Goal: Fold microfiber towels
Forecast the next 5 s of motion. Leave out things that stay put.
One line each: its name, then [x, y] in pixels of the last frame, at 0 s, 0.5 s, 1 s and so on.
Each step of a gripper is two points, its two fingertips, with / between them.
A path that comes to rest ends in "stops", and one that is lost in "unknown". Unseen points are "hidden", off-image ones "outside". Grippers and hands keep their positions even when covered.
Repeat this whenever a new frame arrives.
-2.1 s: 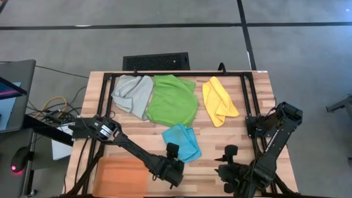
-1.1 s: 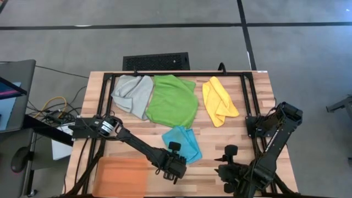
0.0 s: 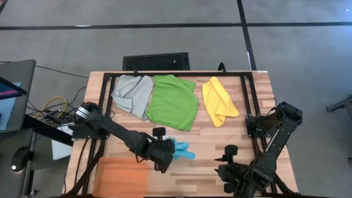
blue microfiber towel: [177, 149] [163, 147] [141, 140] [133, 151] [129, 155] [128, 157] [129, 159] [137, 159] [137, 172] [131, 183] [132, 182]
robot's left gripper: [169, 148]/[169, 148] [152, 142]/[152, 142] [131, 144]/[131, 144] [123, 154]/[123, 154] [119, 159]/[119, 159] [117, 161]/[117, 161] [117, 167]/[117, 167] [127, 162]/[127, 162] [127, 177]/[127, 177] [118, 193]/[118, 193] [121, 190]/[121, 190]
robot's right gripper: [215, 169]/[215, 159] [215, 169]/[215, 159] [211, 166]/[212, 156] [207, 163]/[208, 153] [206, 163]/[208, 153] [205, 164]/[207, 154] [200, 165]/[201, 155] [200, 164]/[200, 154] [200, 164]/[200, 154] [200, 164]/[200, 154] [186, 169]/[185, 158]

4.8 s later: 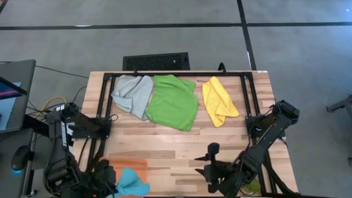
blue microfiber towel: [131, 183] [133, 180] [135, 177] [135, 172] [139, 165] [141, 162] [142, 162] [143, 164] [143, 163] [141, 164] [140, 164]
robot's left gripper: [120, 191]/[120, 191] [122, 188]/[122, 188] [124, 182]/[124, 182] [127, 177]/[127, 177] [134, 164]/[134, 164] [136, 162]/[136, 162] [137, 162]/[137, 162] [137, 162]/[137, 162] [137, 164]/[137, 164] [133, 162]/[133, 162] [130, 163]/[130, 163]
robot's right gripper: [195, 169]/[195, 158] [173, 167]/[172, 156] [156, 166]/[154, 156] [147, 170]/[143, 159] [143, 170]/[140, 159] [142, 165]/[139, 154] [143, 165]/[140, 155] [146, 168]/[143, 158] [149, 167]/[145, 157] [148, 165]/[147, 160] [148, 164]/[147, 162]

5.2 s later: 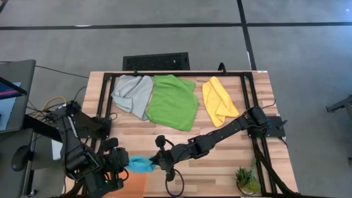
blue microfiber towel: [140, 164] [137, 167] [133, 169] [133, 172] [135, 174] [134, 176] [128, 183] [129, 181] [129, 180] stops
robot's left gripper: [129, 164]/[129, 164] [124, 172]/[124, 172] [117, 174]/[117, 174] [115, 184]/[115, 184] [118, 192]/[118, 192] [118, 192]/[118, 192] [110, 195]/[110, 195] [110, 186]/[110, 186] [111, 179]/[112, 180] [106, 177]/[110, 181] [119, 177]/[121, 183]
robot's right gripper: [148, 163]/[147, 162] [147, 169]/[147, 168] [140, 170]/[140, 169] [134, 168]/[134, 168] [136, 170]/[136, 169] [137, 169]/[137, 168] [137, 168]/[136, 165] [139, 167]/[136, 160] [142, 166]/[139, 160] [143, 163]/[141, 157] [153, 161]/[150, 155]

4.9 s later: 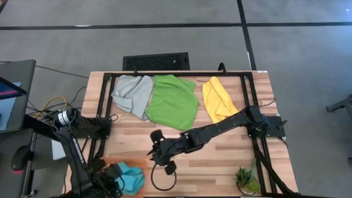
robot's left gripper: [114, 176]/[117, 182] [126, 177]/[127, 184] [128, 174]/[128, 181] [127, 176]/[127, 181] [127, 178]/[127, 178] [118, 168]/[118, 168] [115, 165]/[115, 165] [113, 161]/[115, 166] [116, 156]/[119, 163] [130, 142]/[133, 149] [137, 128]/[140, 135]
robot's right gripper: [150, 160]/[148, 154] [159, 165]/[156, 160] [160, 165]/[157, 160] [159, 163]/[156, 158] [159, 163]/[156, 158] [159, 163]/[156, 158] [159, 163]/[156, 158] [159, 163]/[156, 158] [163, 151]/[161, 146] [187, 140]/[185, 135] [190, 135]/[189, 130]

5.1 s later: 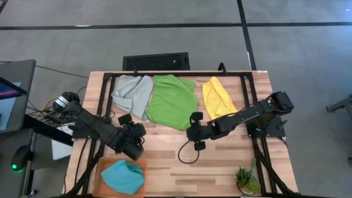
green microfiber towel: [173, 103] [173, 103] [173, 103] [173, 105] [175, 107] [177, 111] [178, 112] stops
robot's left gripper: [138, 127]/[140, 133] [139, 124]/[141, 131] [139, 125]/[142, 131] [142, 126]/[144, 132] [152, 134]/[153, 140] [157, 130]/[157, 137] [160, 128]/[158, 134] [160, 131]/[157, 137] [155, 127]/[153, 132] [154, 129]/[154, 130] [153, 136]/[153, 136]
robot's right gripper: [189, 133]/[188, 128] [190, 133]/[189, 129] [190, 130]/[188, 126] [189, 131]/[189, 130] [192, 138]/[192, 138] [195, 142]/[195, 142] [195, 144]/[195, 143] [196, 143]/[196, 143] [197, 142]/[197, 141] [197, 141]/[197, 141] [200, 137]/[200, 137]

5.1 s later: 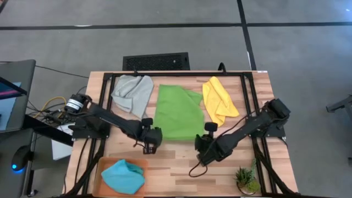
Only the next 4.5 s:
robot's left gripper: [153, 137]/[153, 137] [155, 145]/[155, 145] [154, 126]/[154, 126] [153, 108]/[153, 108] [155, 103]/[155, 103] [154, 97]/[155, 100] [158, 118]/[158, 123] [156, 121]/[156, 127] [156, 120]/[156, 125] [157, 121]/[157, 121]
robot's right gripper: [202, 137]/[202, 137] [203, 142]/[203, 142] [202, 123]/[202, 123] [202, 104]/[202, 104] [202, 98]/[202, 97] [203, 98]/[204, 95] [202, 106]/[202, 99] [199, 113]/[200, 106] [198, 113]/[199, 107] [202, 113]/[202, 107]

